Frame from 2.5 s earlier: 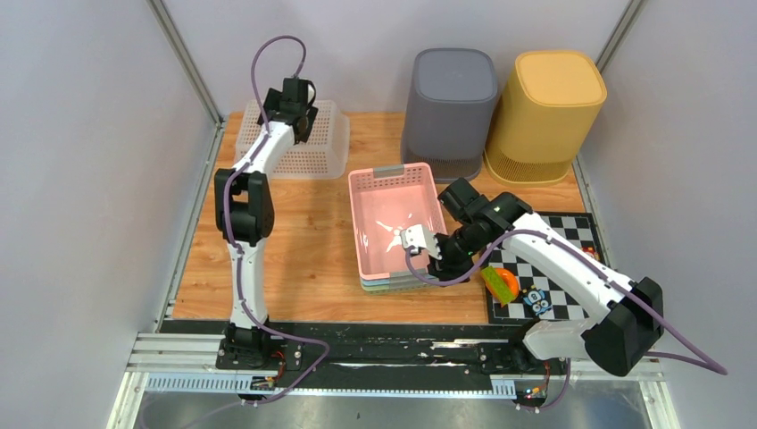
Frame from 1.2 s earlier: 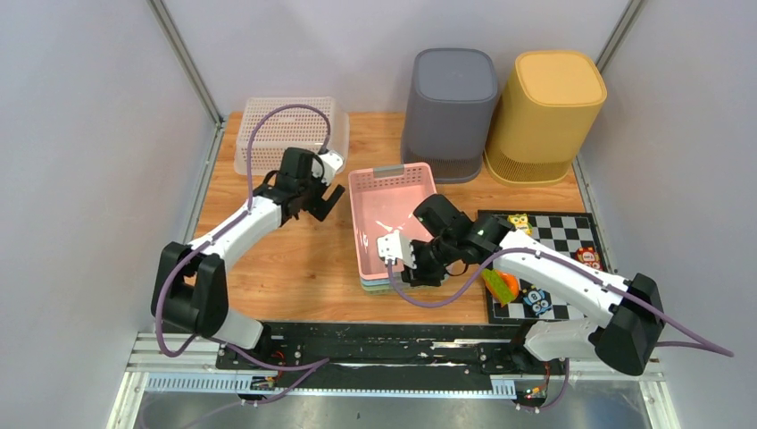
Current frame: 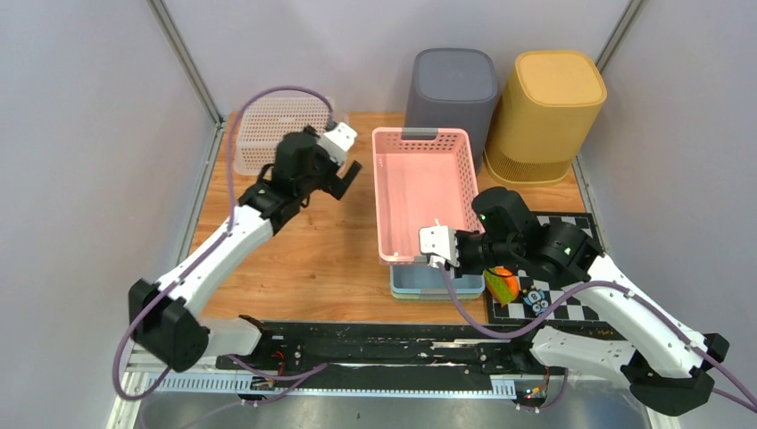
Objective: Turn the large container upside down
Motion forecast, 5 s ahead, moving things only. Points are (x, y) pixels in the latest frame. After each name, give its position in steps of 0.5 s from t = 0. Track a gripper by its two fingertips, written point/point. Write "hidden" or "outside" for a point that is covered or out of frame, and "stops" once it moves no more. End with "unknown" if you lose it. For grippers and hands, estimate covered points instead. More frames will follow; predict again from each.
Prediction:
pink perforated basket: (425, 196) (391, 213) (357, 230) (335, 241) (333, 243) (332, 243) (331, 242) (330, 242) (325, 238) (322, 236) (319, 231)
robot's left gripper: (319, 151)/(349, 174) (263, 117)/(302, 143) (287, 131)/(317, 171) (303, 169)/(320, 215) (309, 197)/(318, 242) (324, 208)/(328, 244) (319, 211)/(322, 238) (324, 230)/(324, 232) (318, 228)/(319, 232) (314, 209)/(314, 213) (313, 204)/(314, 207)
robot's right gripper: (437, 262)/(437, 258) (393, 254)/(392, 251) (354, 255)/(354, 253) (339, 252)/(339, 250) (335, 248)/(335, 247) (330, 249)/(330, 248) (329, 246)/(329, 245) (328, 243)/(329, 242) (342, 211)/(343, 200) (378, 229)/(374, 206) (371, 239)/(367, 215)

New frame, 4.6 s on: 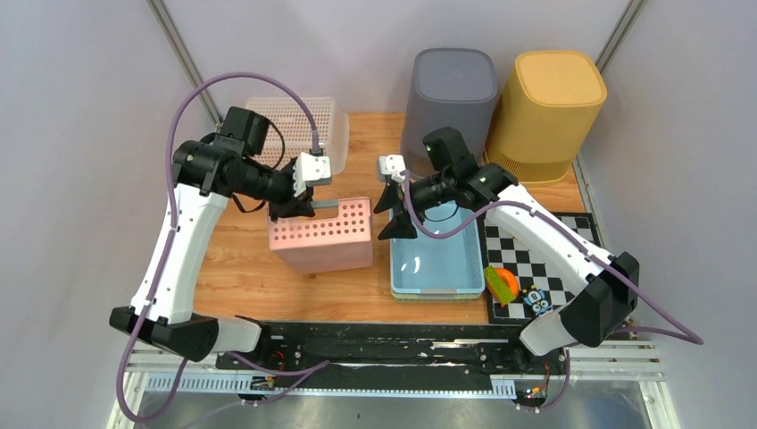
pink perforated basket: (322, 236) (318, 230) (311, 217) (302, 212) (295, 214) (297, 218) (305, 217) (310, 208) (309, 207) (312, 214) (331, 226)
robot's left gripper: (316, 209)/(316, 213) (311, 200)/(311, 203) (300, 183)/(301, 186) (290, 170)/(292, 173) (278, 170)/(281, 172) (275, 183)/(277, 183) (273, 192)/(275, 192) (271, 196)/(276, 195) (263, 196)/(274, 195) (258, 191)/(270, 190) (257, 188)/(270, 187)
robot's right gripper: (378, 236)/(374, 212) (368, 238)/(364, 214) (363, 238)/(360, 214) stops

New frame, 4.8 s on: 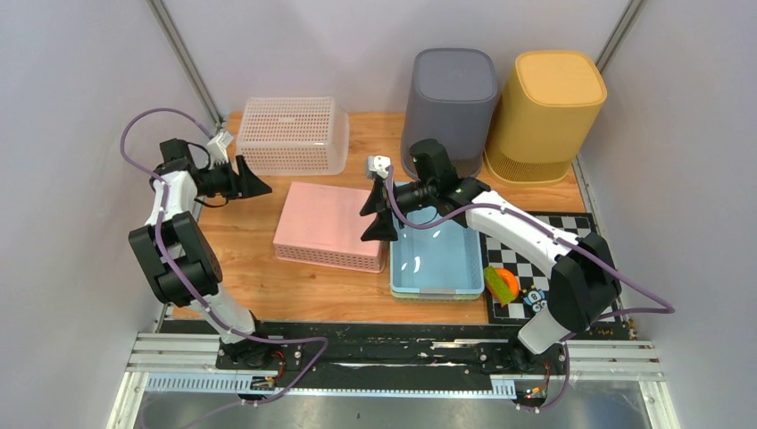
pink perforated basket: (331, 226) (331, 226) (332, 226) (332, 226) (332, 226) (333, 227) (325, 233) (309, 238) (294, 239) (283, 238) (285, 238)
robot's left gripper: (260, 189)/(271, 188) (249, 188)/(273, 196) (262, 213)/(284, 236) (261, 224)/(281, 250) (262, 223)/(284, 248) (259, 221)/(282, 243) (244, 219)/(272, 237) (230, 213)/(261, 227) (213, 211)/(247, 223) (212, 194)/(249, 203) (296, 201)/(322, 226)
robot's right gripper: (360, 238)/(359, 216) (353, 224)/(357, 203) (341, 200)/(352, 183) (347, 205)/(360, 190) (351, 202)/(365, 188) (356, 207)/(369, 194) (350, 228)/(362, 216) (334, 251)/(344, 237) (317, 265)/(327, 251) (322, 256)/(332, 241) (389, 219)/(399, 200)

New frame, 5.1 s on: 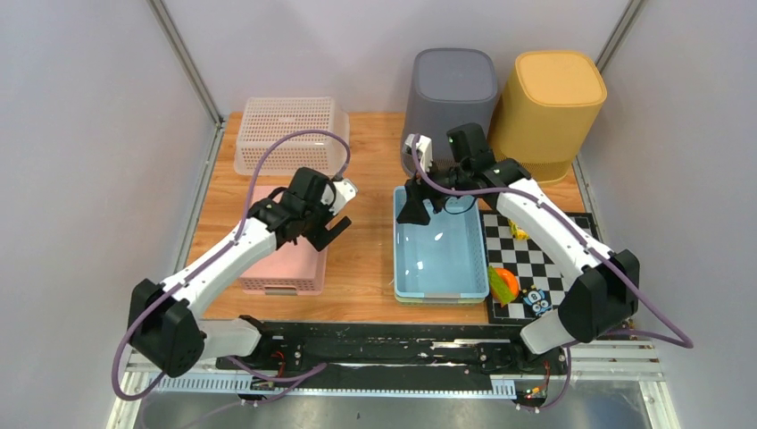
pink perforated basket: (285, 238) (274, 237) (263, 236) (259, 233) (259, 233) (250, 233) (242, 233) (235, 231) stops
robot's left gripper: (302, 208)/(325, 235) (300, 219)/(322, 245) (273, 217)/(300, 237) (270, 211)/(299, 229) (275, 204)/(304, 220) (263, 203)/(292, 218) (253, 203)/(284, 216) (245, 201)/(276, 213) (239, 200)/(270, 211) (243, 198)/(274, 209) (253, 184)/(286, 194)

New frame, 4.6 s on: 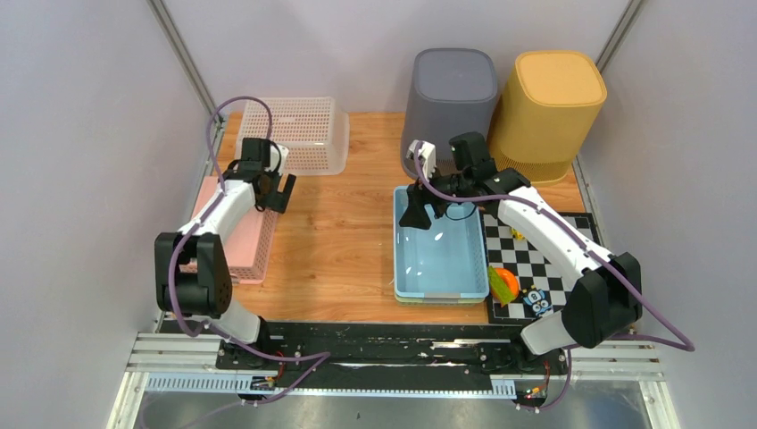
blue perforated basket: (440, 242) (441, 242) (442, 243) (436, 234) (429, 223) (425, 210) (442, 184) (475, 173) (501, 156) (500, 83) (476, 41)
green perforated basket: (440, 248) (441, 248) (442, 248) (434, 242) (425, 237) (418, 238) stops
orange ring: (504, 284) (504, 284) (504, 284) (511, 288) (519, 293) stops
blue owl toy: (537, 301) (537, 301) (537, 301) (545, 301) (554, 301) (554, 301) (554, 301) (554, 301) (554, 301) hidden hidden
robot's left gripper: (245, 195)/(277, 206) (256, 190)/(289, 200) (260, 194)/(292, 207) (261, 194)/(293, 207) (262, 193)/(294, 207) (279, 193)/(307, 212) (312, 199)/(333, 225) (347, 193)/(365, 222) (350, 204)/(367, 230) (349, 207)/(365, 232) (343, 210)/(359, 237)
robot's right gripper: (400, 222)/(411, 204) (396, 232)/(412, 214) (390, 241)/(405, 228) (400, 231)/(400, 230) (399, 230)/(400, 229) (400, 207)/(400, 207) (415, 173)/(415, 172) (459, 170)/(460, 170) (477, 176)/(478, 176) (474, 107)/(475, 106) (449, 77)/(449, 76)

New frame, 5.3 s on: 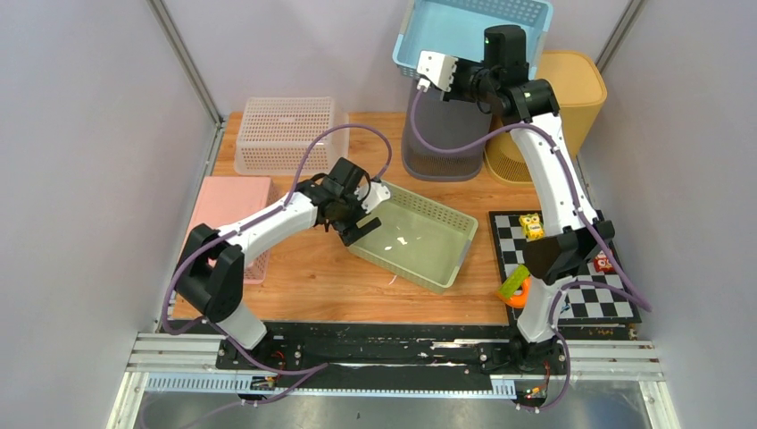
blue perforated basket: (472, 38) (461, 57) stops
green perforated basket: (413, 235) (413, 235) (413, 235) (411, 236) (410, 236) (410, 236) (404, 228) (389, 238) (374, 250) (364, 265) (363, 252)
robot's left gripper: (341, 210)/(357, 238) (337, 204)/(354, 234) (337, 209)/(353, 240) (308, 201)/(330, 228) (302, 216)/(323, 243) (301, 215)/(323, 242) (301, 214)/(323, 241) (301, 213)/(322, 241) (288, 170)/(314, 203) (291, 179)/(315, 215) (296, 180)/(319, 217)
robot's right gripper: (448, 77)/(448, 76) (448, 75)/(450, 65) (451, 79)/(462, 47) (453, 193)/(469, 152) (415, 275)/(416, 239) (393, 278)/(395, 250) (395, 261)/(395, 260) (391, 266)/(391, 266) (376, 265)/(376, 265) (367, 260)/(367, 260) (363, 238)/(363, 238)

